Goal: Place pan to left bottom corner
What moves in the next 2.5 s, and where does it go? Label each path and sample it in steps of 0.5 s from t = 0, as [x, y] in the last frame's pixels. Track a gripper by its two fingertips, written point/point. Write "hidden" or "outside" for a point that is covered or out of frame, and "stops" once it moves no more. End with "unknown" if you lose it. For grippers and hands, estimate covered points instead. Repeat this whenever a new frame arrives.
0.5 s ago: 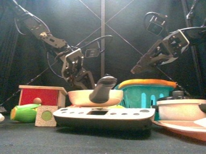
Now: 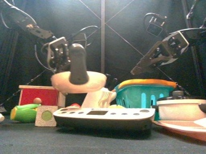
cream frying pan with black handle: [79, 77] [16, 71] [7, 104] [4, 117] stops
left gripper: [72, 81]/[68, 82] [21, 76]/[15, 77] [13, 107]/[14, 106] [7, 119]/[15, 117] [12, 110]/[20, 108] [25, 96]/[29, 96]
right gripper: [131, 72]/[133, 75] [127, 75]/[130, 78] [125, 77]/[127, 80] stops

